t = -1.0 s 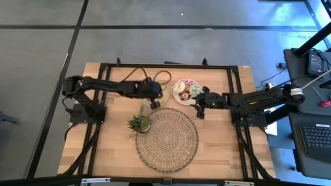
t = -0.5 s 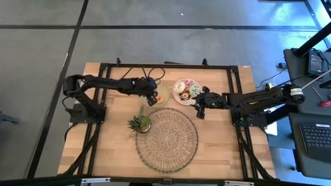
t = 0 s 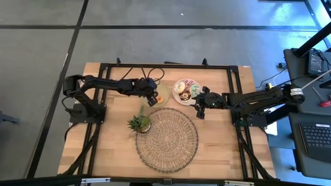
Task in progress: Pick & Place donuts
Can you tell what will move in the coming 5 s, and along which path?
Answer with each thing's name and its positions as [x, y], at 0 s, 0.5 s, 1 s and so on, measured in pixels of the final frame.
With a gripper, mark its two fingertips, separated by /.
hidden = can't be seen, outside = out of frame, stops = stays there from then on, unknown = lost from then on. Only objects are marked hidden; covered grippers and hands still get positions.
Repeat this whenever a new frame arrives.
robot's left gripper: [155, 93]/[155, 93] [155, 94]/[155, 94] [155, 93]/[155, 93] [154, 93]/[154, 93] [153, 92]/[154, 92] [155, 92]/[155, 93] [154, 91]/[155, 93] [152, 88]/[154, 91] [156, 95]/[157, 99] [142, 101]/[142, 105] [135, 95]/[136, 99]
robot's right gripper: [190, 105]/[192, 99] [190, 105]/[192, 99] [190, 105]/[192, 99] [190, 105]/[192, 99] [190, 105]/[192, 99] [190, 105]/[192, 99] [190, 105]/[192, 99] [190, 105]/[192, 99] [190, 105]/[191, 99] [195, 110]/[196, 104] [202, 104]/[203, 99]

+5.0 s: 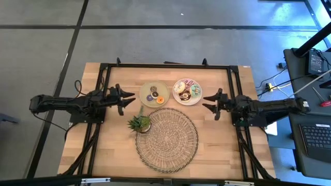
robot's left gripper: [135, 95]/[136, 99] [132, 89]/[133, 93] [127, 87]/[128, 90] stops

